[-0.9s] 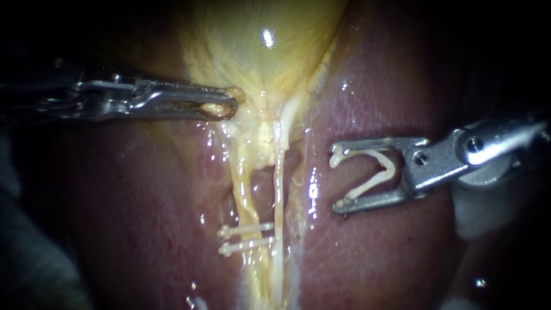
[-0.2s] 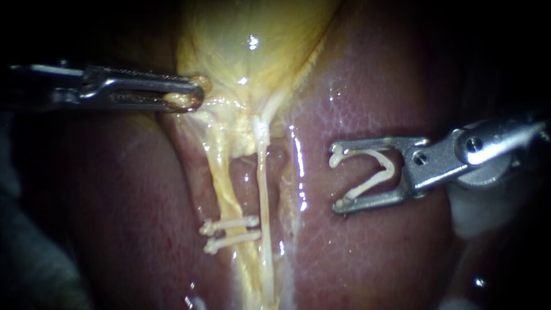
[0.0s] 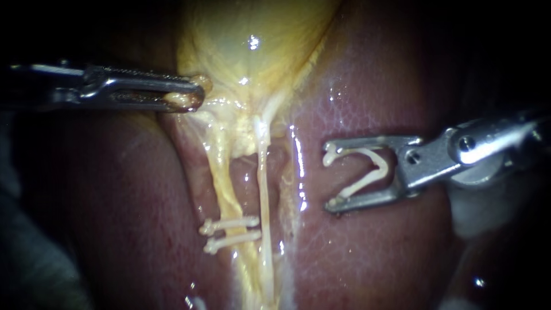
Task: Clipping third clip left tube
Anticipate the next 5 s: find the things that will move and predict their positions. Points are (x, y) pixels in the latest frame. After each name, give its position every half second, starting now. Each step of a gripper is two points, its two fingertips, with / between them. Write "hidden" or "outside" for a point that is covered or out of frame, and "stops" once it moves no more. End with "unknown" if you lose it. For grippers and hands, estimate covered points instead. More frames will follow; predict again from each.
white surgical clip: (356, 171) (315, 192) (284, 183) (270, 178) (266, 176) (251, 177) (235, 184) (236, 187) (244, 186) (252, 185) (235, 189)
yellow tissue tube: (230, 207) (230, 207) (230, 207) (230, 207) (230, 207) (226, 208) (219, 210) (218, 210) (224, 209) (229, 207) (230, 207)
right gripper: (325, 146)/(326, 208) (284, 174)/(285, 228) (255, 167)/(251, 212) (243, 164)/(238, 200) (240, 162)/(235, 196) (228, 164)/(220, 198) (215, 171)/(203, 206) (215, 174)/(204, 209) (222, 173)/(213, 207) (230, 172)/(222, 205) (209, 179)/(209, 209)

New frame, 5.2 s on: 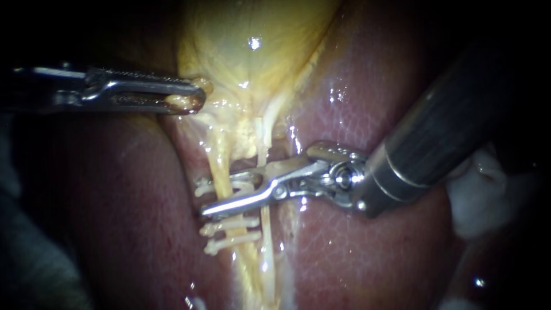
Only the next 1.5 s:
white surgical clip: (226, 192) (219, 180) (220, 175) (220, 173)
right gripper: (197, 182)/(201, 212) (188, 170)/(191, 200) (189, 170)/(191, 189) (188, 170)/(189, 182)

